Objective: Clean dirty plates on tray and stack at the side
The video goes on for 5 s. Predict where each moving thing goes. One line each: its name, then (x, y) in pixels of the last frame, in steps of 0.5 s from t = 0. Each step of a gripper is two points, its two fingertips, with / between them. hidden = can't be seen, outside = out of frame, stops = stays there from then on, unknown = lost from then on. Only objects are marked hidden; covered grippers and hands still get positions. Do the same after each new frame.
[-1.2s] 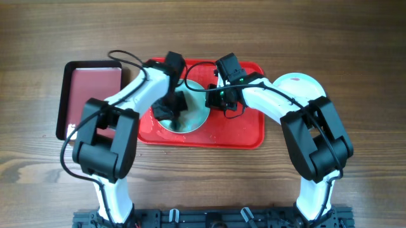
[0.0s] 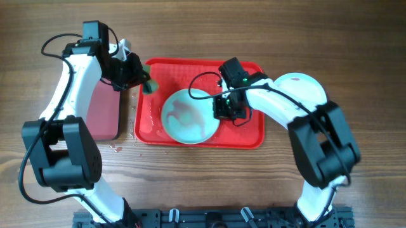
light blue plate: (191, 116) (207, 97) (223, 77) (220, 93) (263, 94) (294, 97) (298, 99) stops
green and yellow sponge: (148, 81) (155, 89) (162, 96) (164, 99) (164, 99) (117, 97) (100, 104) (95, 105) stops
robot's left gripper: (150, 79)/(150, 79) (166, 93)/(166, 93) (165, 92)/(165, 92) (165, 92)/(165, 92) (165, 92)/(165, 92) (124, 86)/(124, 86) (91, 94)/(91, 93) (62, 89)/(93, 72) (54, 73)/(86, 53) stops
robot's right gripper: (219, 117)/(219, 117) (252, 83)/(252, 83) (248, 71)/(248, 71) (243, 72)/(243, 72) (292, 86)/(292, 86) (319, 109)/(327, 115) (291, 83)/(307, 92) (295, 65)/(316, 71) (323, 91)/(353, 106) (270, 127)/(300, 119) (280, 118)/(313, 112)

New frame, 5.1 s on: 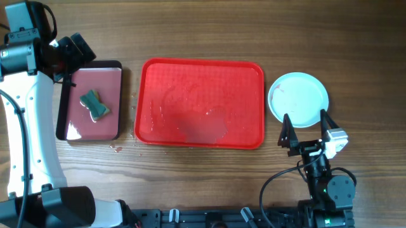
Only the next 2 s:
robot's left gripper: (55, 73)/(87, 53) (56, 72)/(88, 52) (73, 96)/(110, 85) (92, 123)/(121, 114) (98, 126)/(127, 117)

